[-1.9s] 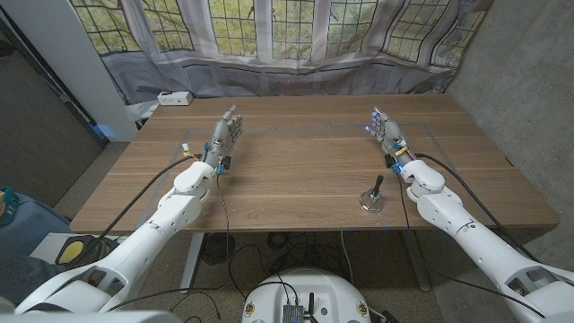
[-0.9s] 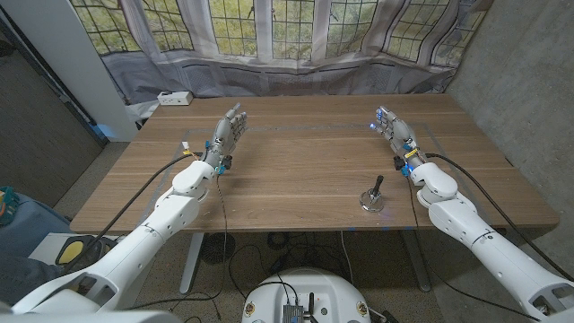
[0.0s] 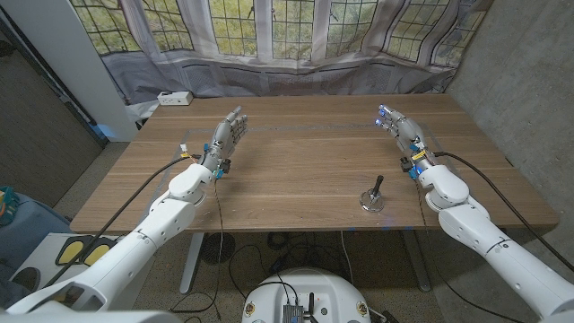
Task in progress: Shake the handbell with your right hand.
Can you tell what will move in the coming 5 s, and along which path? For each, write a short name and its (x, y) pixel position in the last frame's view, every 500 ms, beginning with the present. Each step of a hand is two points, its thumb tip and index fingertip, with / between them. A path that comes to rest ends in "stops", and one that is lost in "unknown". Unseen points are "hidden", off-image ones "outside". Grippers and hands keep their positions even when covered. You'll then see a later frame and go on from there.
left robot hand: (240, 108)/(246, 116) (239, 107)/(245, 115) (238, 106)/(245, 115) (237, 106)/(245, 114) (239, 107)/(246, 115) (242, 107)/(248, 116) (243, 109)/(249, 117) (245, 109)/(251, 118) (247, 111)/(253, 118) (250, 111)/(256, 119) (253, 110)/(259, 118)
right robot hand: (383, 106)/(380, 109) (386, 109)/(384, 109) (389, 113)/(388, 109) (392, 117)/(392, 109) (392, 124)/(394, 114) (393, 132)/(395, 118) (396, 140)/(398, 123) (400, 147)/(401, 128) (405, 154)/(405, 134) (408, 160)/(408, 137) (404, 165)/(407, 139)

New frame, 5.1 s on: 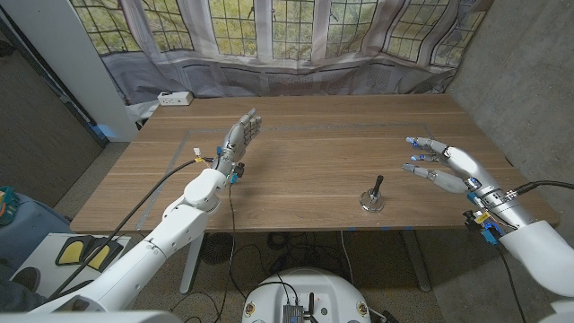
right robot hand: (403, 166)/(406, 139) (399, 167)/(402, 138) (392, 168)/(394, 139) (386, 171)/(384, 143) (379, 173)/(375, 147) (378, 173)/(373, 148) (378, 175)/(372, 151) (378, 178)/(371, 156) (378, 182)/(372, 161) (378, 187)/(372, 166) (378, 188)/(372, 170)

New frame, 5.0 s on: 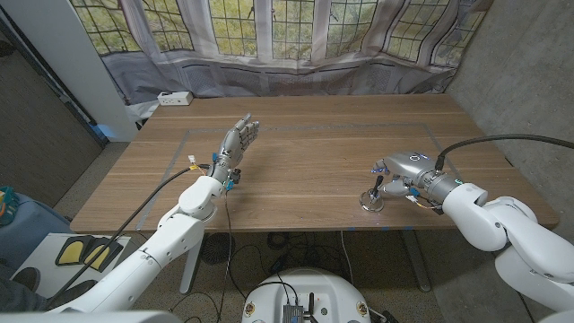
silver handbell with black handle: (373, 196) (373, 196) (373, 196) (373, 196) (373, 196) (374, 195) (374, 193) (375, 191) (375, 188) (376, 182) (377, 176)
right robot hand: (378, 188)/(372, 170) (377, 188)/(371, 173) (376, 188)/(370, 175) (376, 188)/(370, 177) (376, 188)/(369, 179) (377, 186)/(369, 181) (377, 183)/(370, 180) (378, 181)/(370, 178) (378, 178)/(370, 176) (380, 170)/(372, 169) (382, 163)/(373, 162)

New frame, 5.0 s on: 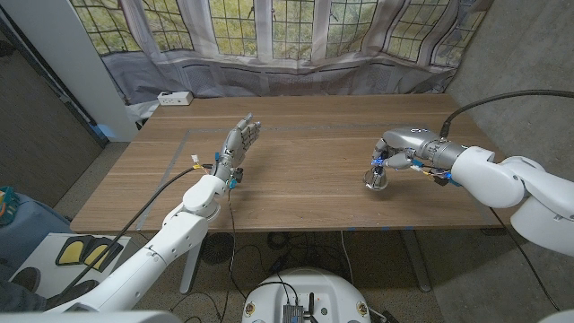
silver handbell with black handle: (377, 176) (381, 163) (386, 152) (387, 145) (385, 139) (375, 133) (368, 123) (368, 121) (378, 127) (398, 132) (413, 129)
left robot hand: (250, 114)/(259, 123) (256, 112)/(265, 121) (259, 109)/(266, 118) (258, 107)/(265, 118) (257, 107)/(264, 118) (257, 109)/(264, 118) (258, 109)/(265, 118) stops
right robot hand: (382, 163)/(373, 162) (387, 152)/(378, 150) (392, 138)/(382, 137) (393, 131)/(384, 131) (392, 125)/(384, 124) (387, 120)/(379, 117) (384, 110)/(380, 105) (385, 108)/(382, 104) (390, 114)/(386, 110) (402, 118)/(396, 116) (416, 116)/(407, 116)

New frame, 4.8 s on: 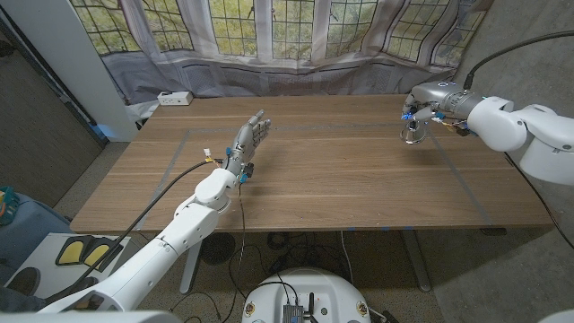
silver handbell with black handle: (413, 129) hidden hidden hidden (419, 128) (392, 132) (374, 128) (368, 116) (373, 113) (382, 118) (398, 120)
right robot hand: (413, 118)/(404, 118) (421, 113)/(412, 113) (429, 109)/(421, 109) (430, 109)/(422, 109) (416, 114)/(408, 114) (398, 116)/(391, 115) (388, 113)/(383, 109) (385, 106)/(384, 100) (389, 102)/(387, 96) (394, 105)/(389, 100) (402, 108)/(396, 105)

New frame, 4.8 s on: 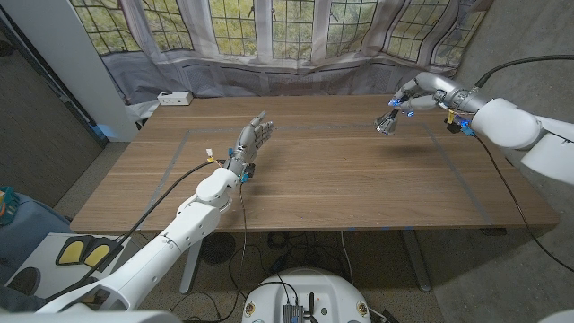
silver handbell with black handle: (388, 121) (414, 119) (429, 118) hidden (435, 114) (422, 121) (408, 128) stops
right robot hand: (396, 108)/(390, 104) (412, 109)/(404, 107) (426, 107)/(418, 106) (433, 103)/(425, 102) (430, 104)/(421, 104) (420, 108)/(411, 108) (411, 111)/(402, 111) stops

